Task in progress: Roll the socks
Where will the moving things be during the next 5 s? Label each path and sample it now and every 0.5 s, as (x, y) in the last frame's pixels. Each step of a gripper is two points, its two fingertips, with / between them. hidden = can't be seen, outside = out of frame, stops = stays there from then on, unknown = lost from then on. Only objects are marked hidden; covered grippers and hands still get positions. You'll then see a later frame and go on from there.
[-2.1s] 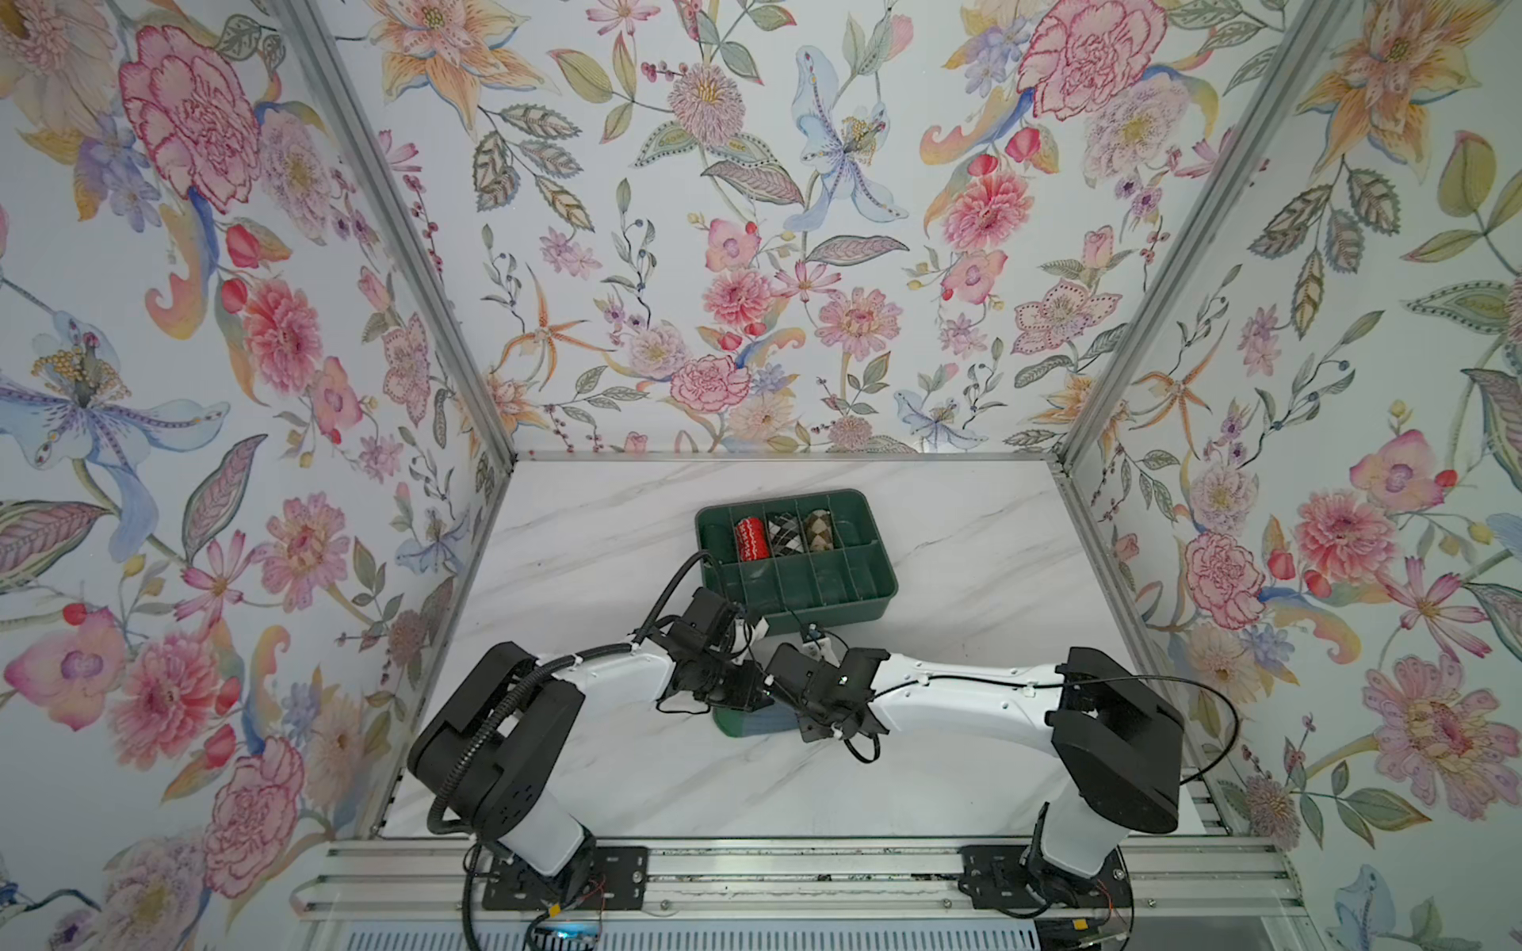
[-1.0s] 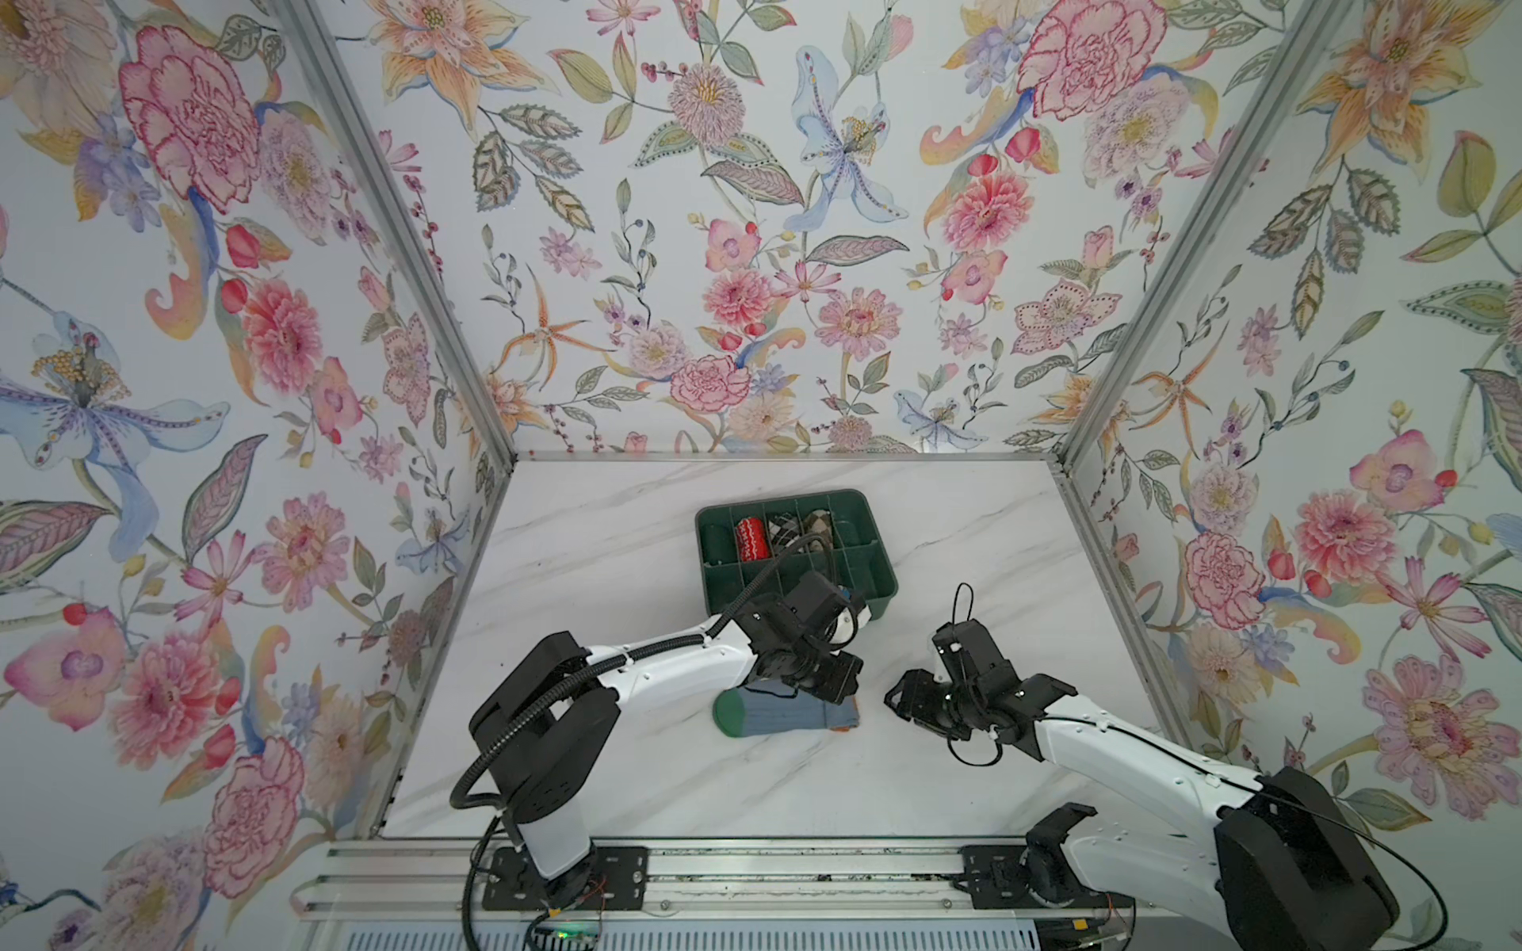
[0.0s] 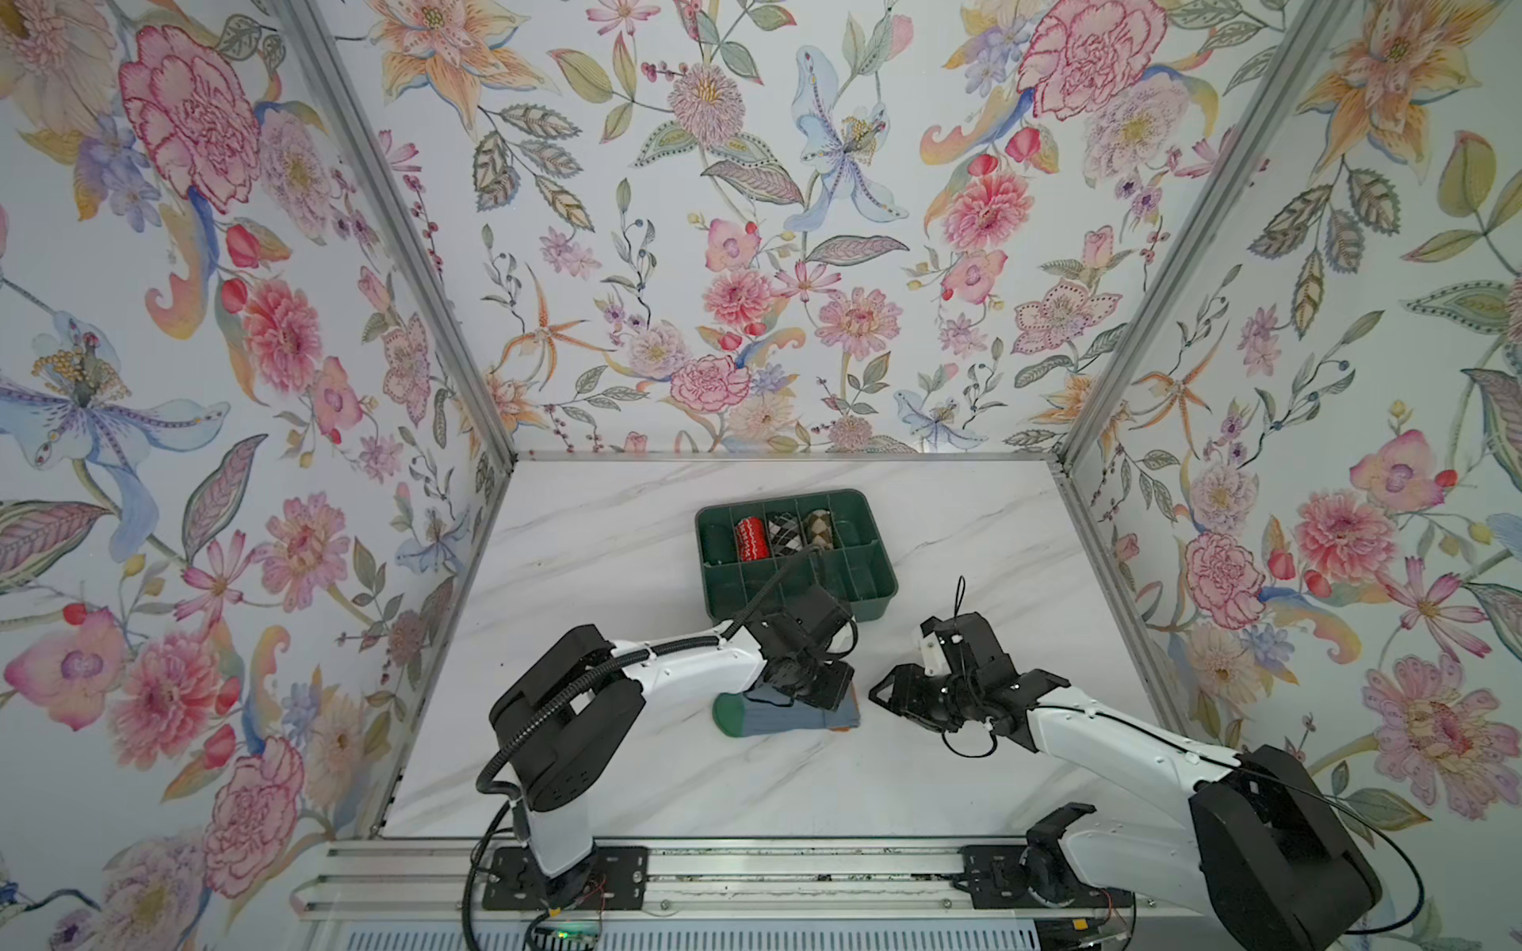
blue sock with green toe: (785, 701) (787, 701) (794, 699) (796, 699) (797, 699) (800, 698) (811, 694) stops
robot's left gripper: (839, 696)/(839, 696) (832, 699)/(832, 699) (839, 695)/(839, 695) (841, 693)/(841, 693) (837, 693)/(838, 693) (833, 694)/(834, 695) (793, 693)/(794, 694) (786, 705)/(787, 705) (795, 704)/(795, 704) (786, 694)/(794, 696) (754, 657)/(761, 657)
robot's right gripper: (870, 695)/(893, 706) (869, 701)/(892, 711) (867, 693)/(882, 702) (858, 692)/(869, 699) (850, 691)/(857, 696) (856, 694)/(856, 694) (867, 693)/(868, 693) (877, 691)/(878, 691) (883, 685)/(885, 685) (879, 682)/(881, 681) (868, 683)/(870, 683)

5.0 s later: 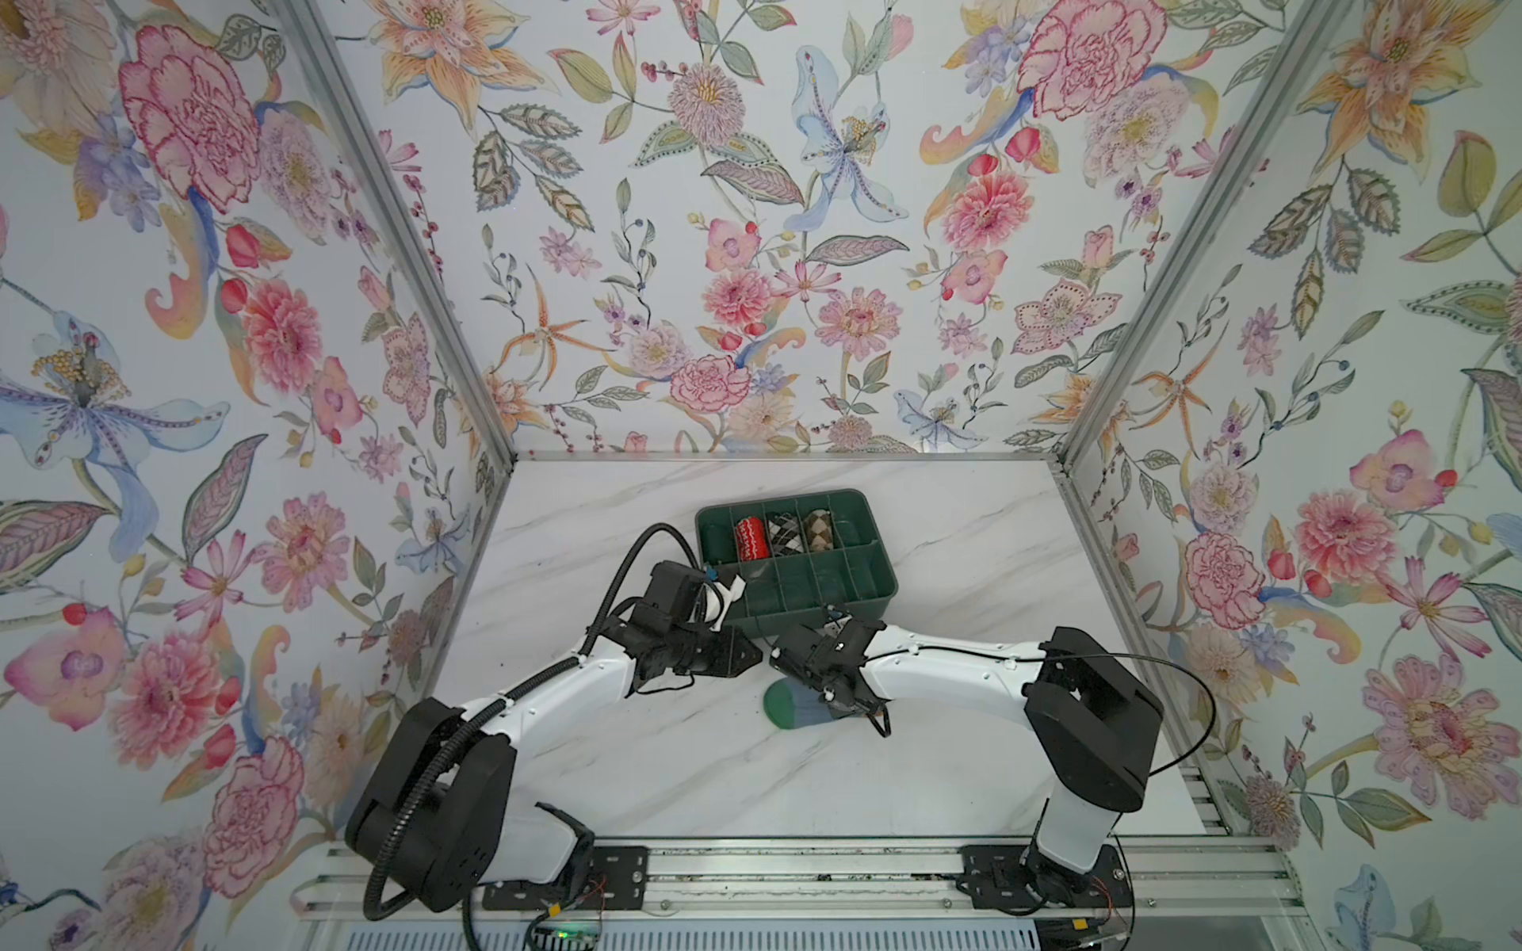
robot's left gripper: (754, 657)/(761, 657) (743, 658)/(751, 658) (736, 666)/(743, 666) (735, 668)/(742, 668) (740, 662)/(740, 662) (773, 658)/(773, 658) (819, 662)/(820, 662) (837, 690)/(837, 690) stops
robot's right gripper: (868, 683)/(870, 683) (849, 696)/(851, 695) (832, 708)/(845, 702) (817, 713)/(842, 704) (800, 706)/(832, 700) (808, 690)/(838, 690) (873, 654)/(900, 665) (872, 677)/(898, 688) (865, 679)/(891, 690) (862, 685)/(888, 695) (854, 694)/(871, 703)

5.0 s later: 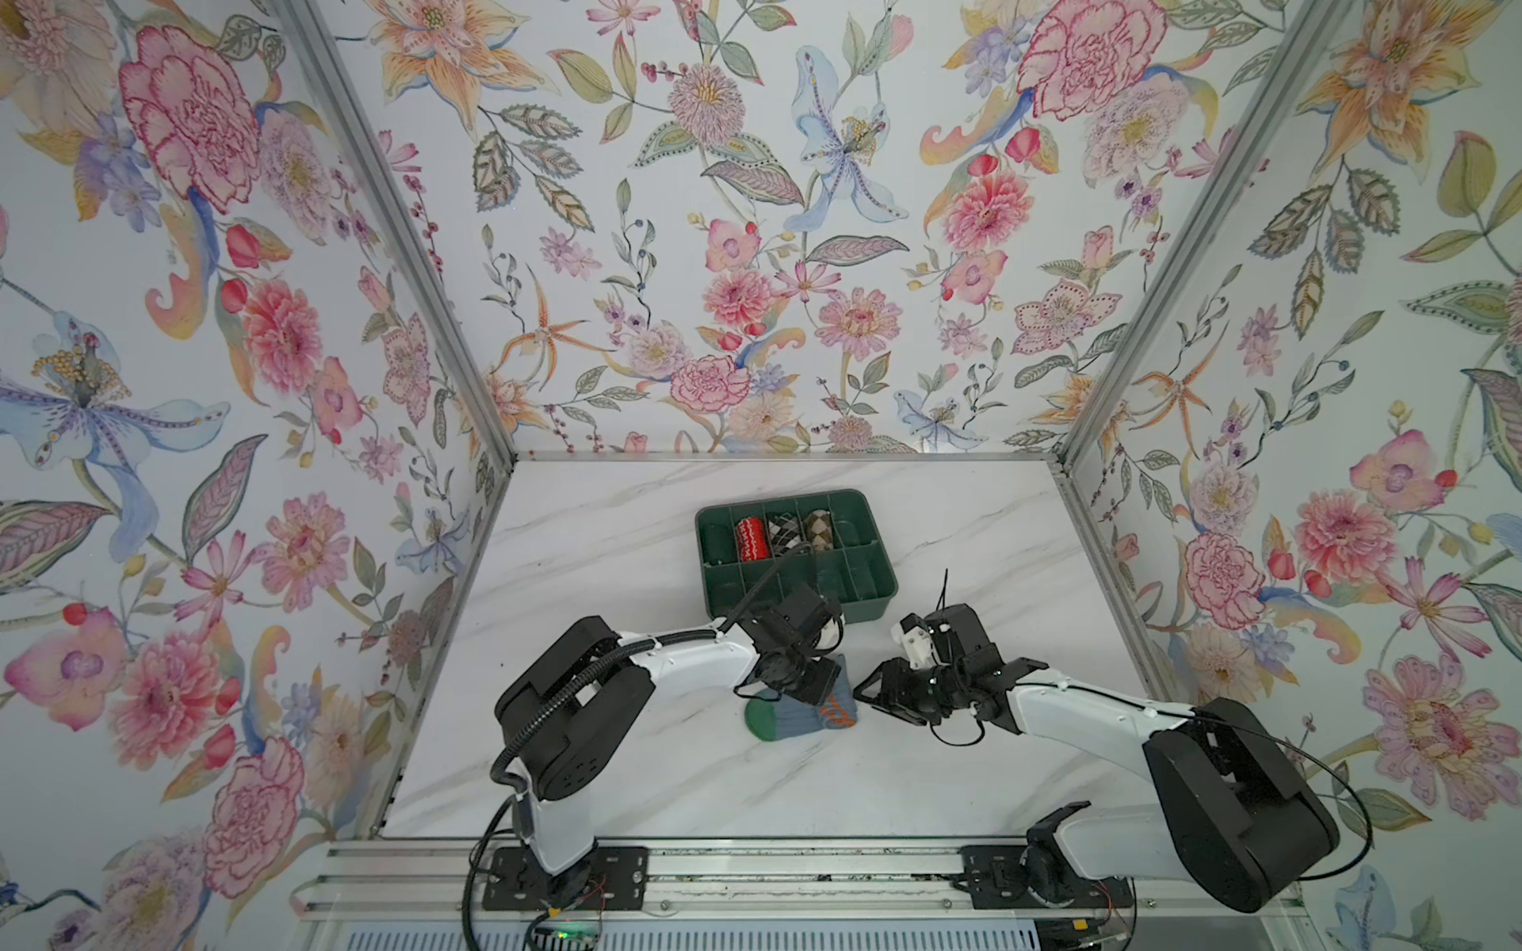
robot's left gripper: (825, 690)/(826, 690) (827, 693)/(827, 693) (823, 695)/(824, 695) (816, 699)/(816, 699) (796, 698)/(796, 698) (767, 723)/(768, 723) (764, 714)/(764, 715) (758, 711)/(758, 711) (757, 710)/(757, 711) (773, 686)/(774, 686) (759, 683)/(762, 684)
robot's right gripper: (854, 694)/(871, 703) (846, 694)/(860, 702) (834, 696)/(847, 703) (830, 701)/(836, 703) (826, 701)/(831, 702) (824, 701)/(830, 702) (823, 701)/(828, 702) (822, 700)/(828, 700) (833, 694)/(839, 694) (840, 686)/(846, 685) (840, 680)/(846, 678)

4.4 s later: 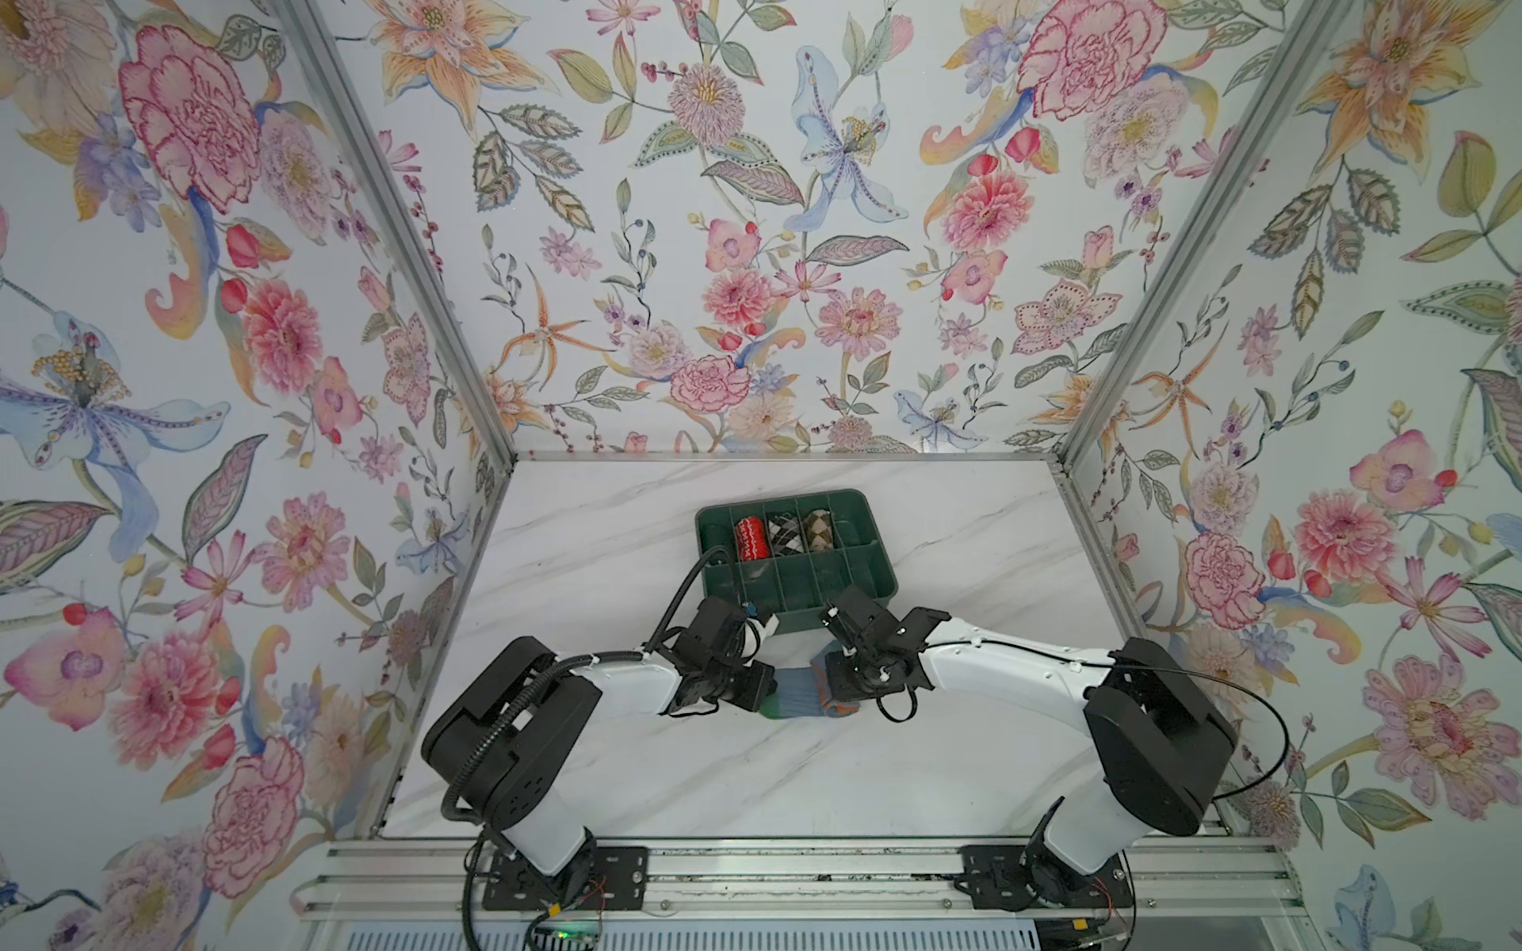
blue sock with green toe: (804, 689) (801, 693) (799, 697) (797, 701) (774, 712) (759, 715) (749, 714) (746, 715) stops
robot's left gripper: (772, 689)/(772, 689) (765, 687)/(768, 687) (745, 665)/(749, 665) (735, 663)/(739, 664) (724, 659)/(727, 660) (719, 661)/(723, 661) stops
robot's right gripper: (840, 684)/(847, 683) (836, 682)/(843, 680) (845, 681)/(852, 678) (833, 689)/(839, 686) (808, 700)/(820, 693) (786, 712)/(802, 701) (766, 731)/(788, 714) (758, 735)/(781, 716) (756, 738)/(775, 720) (736, 756)/(753, 737) (729, 759)/(752, 738)

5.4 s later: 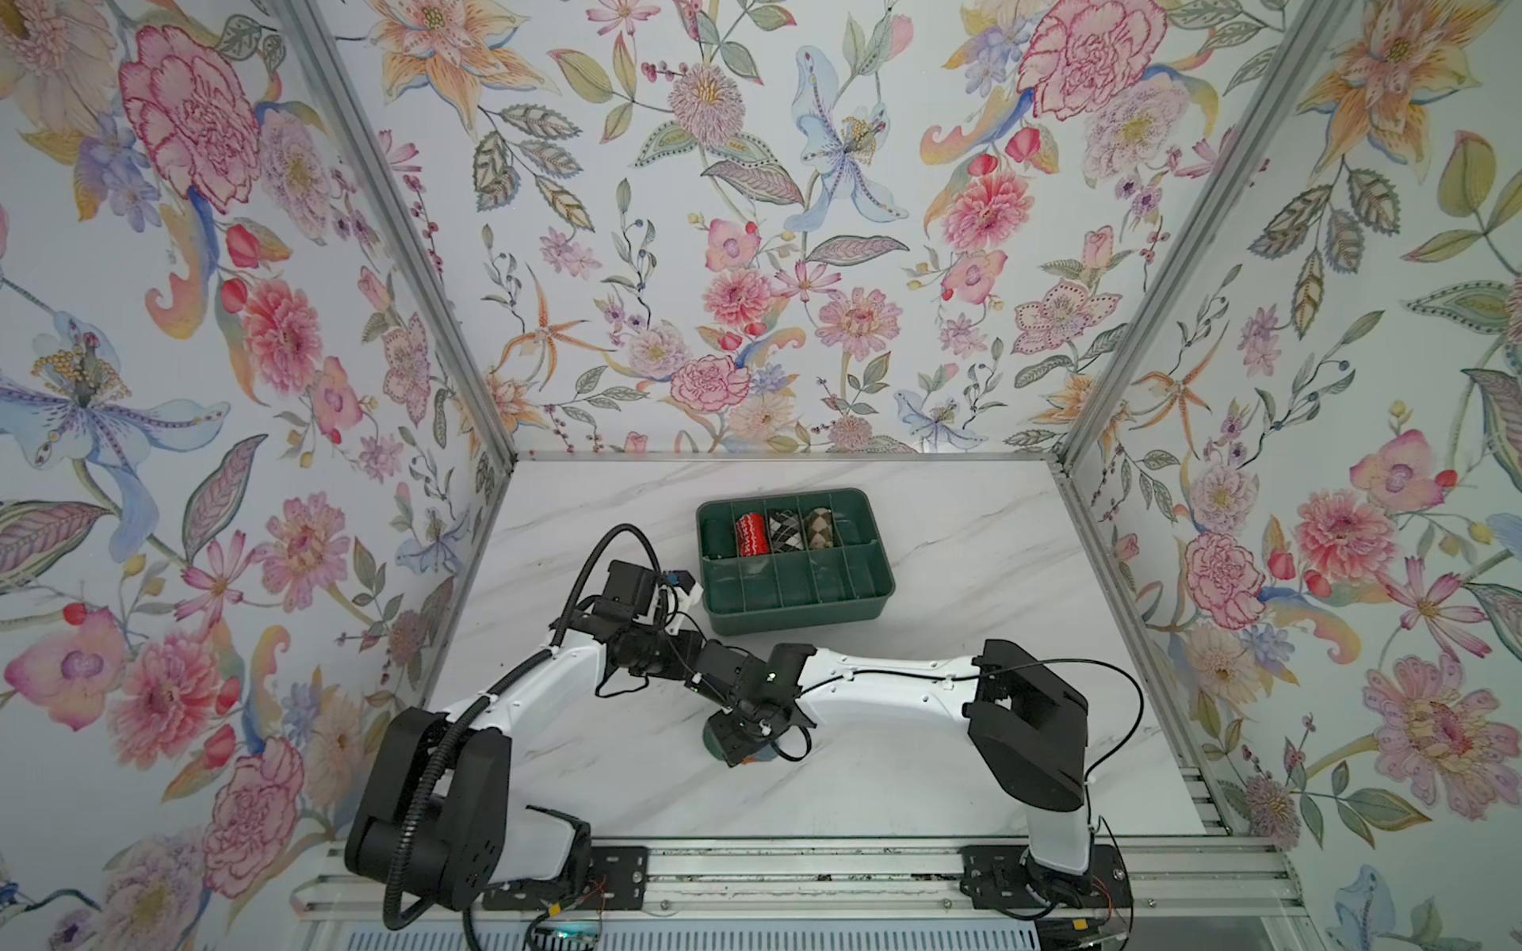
robot's left gripper: (708, 662)/(708, 662) (706, 665)/(706, 665) (720, 682)/(720, 682) (750, 708)/(750, 708) (745, 714)/(745, 714) (740, 720)/(741, 720) (740, 725)/(740, 725) (741, 726)/(742, 726) (745, 727)/(745, 727) (747, 726)/(748, 726) (731, 694)/(731, 694)
robot's right gripper: (720, 749)/(748, 731) (713, 732)/(742, 718) (728, 696)/(751, 689) (786, 694)/(802, 693) (781, 709)/(799, 712) (776, 711)/(795, 715) (772, 715)/(790, 719) (764, 725)/(782, 730) (750, 723)/(765, 728) (756, 723)/(762, 723) (765, 721)/(770, 720)

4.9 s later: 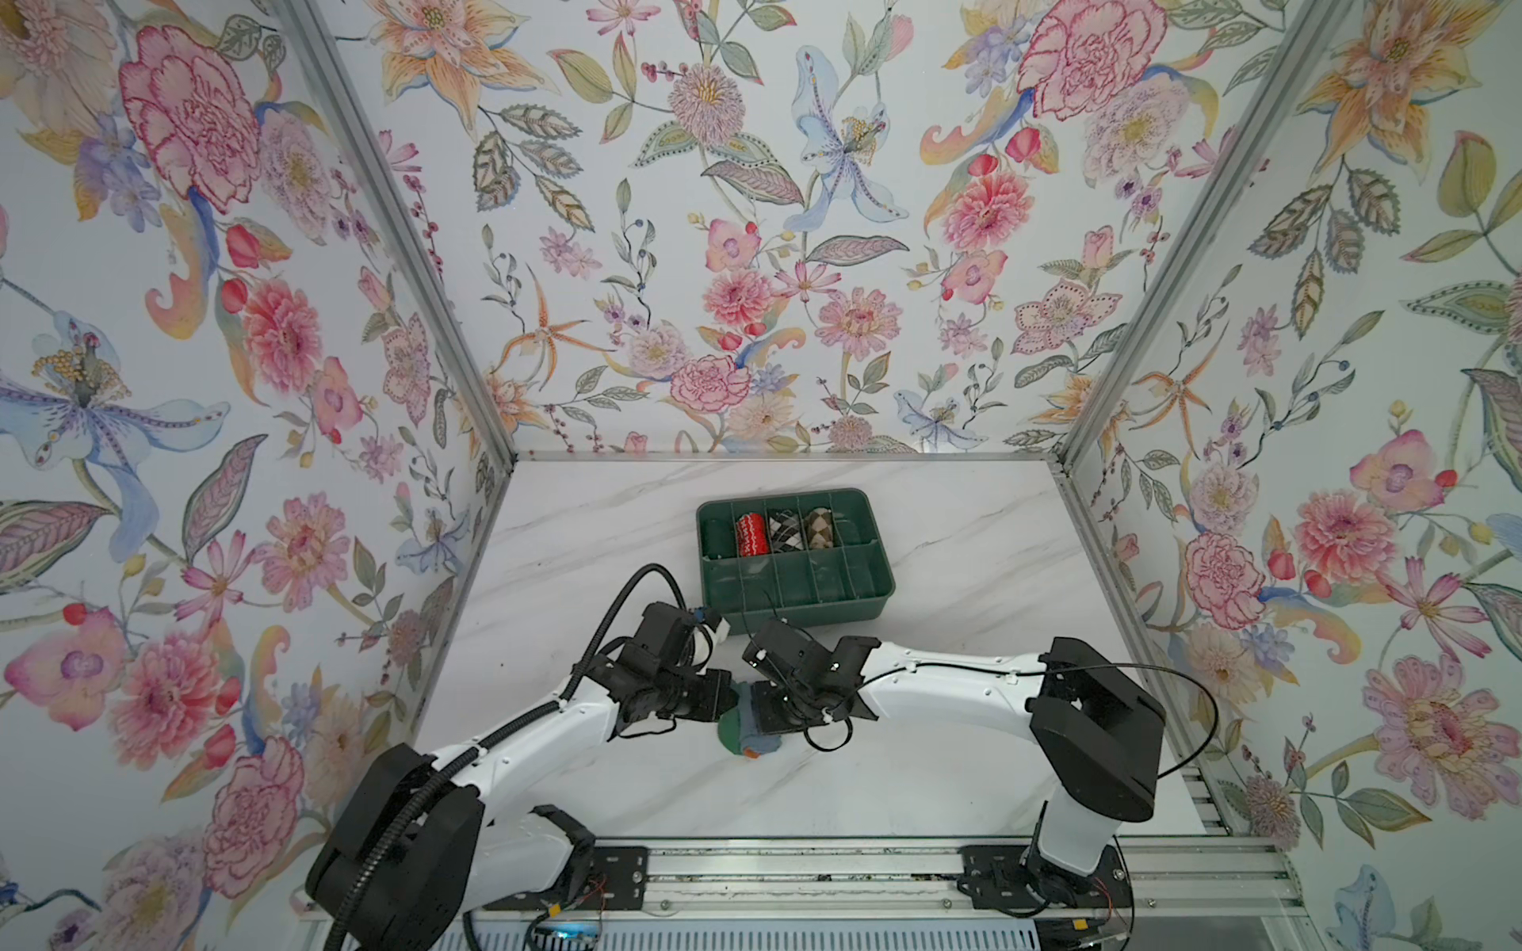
blue sock with green toe: (754, 718) (776, 720) (783, 722) (783, 726) (779, 731) (778, 732) (774, 734) (776, 732) (786, 724) (794, 715) (793, 711)
robot's left gripper: (736, 701)/(736, 701) (724, 695)/(725, 695) (721, 691)/(721, 691) (716, 690)/(717, 690) (715, 690)/(715, 690) (716, 693)/(716, 693) (713, 694)/(714, 694) (711, 687)/(711, 687) stops
robot's right gripper: (759, 719)/(765, 718) (782, 718)/(789, 716) (792, 713)/(798, 710) (782, 718)/(796, 710) (777, 724)/(793, 714) (784, 722)/(786, 721) (786, 736)/(789, 734) (788, 738)/(790, 735) (800, 707)/(803, 705) (785, 714)/(804, 703) (777, 715)/(802, 701)

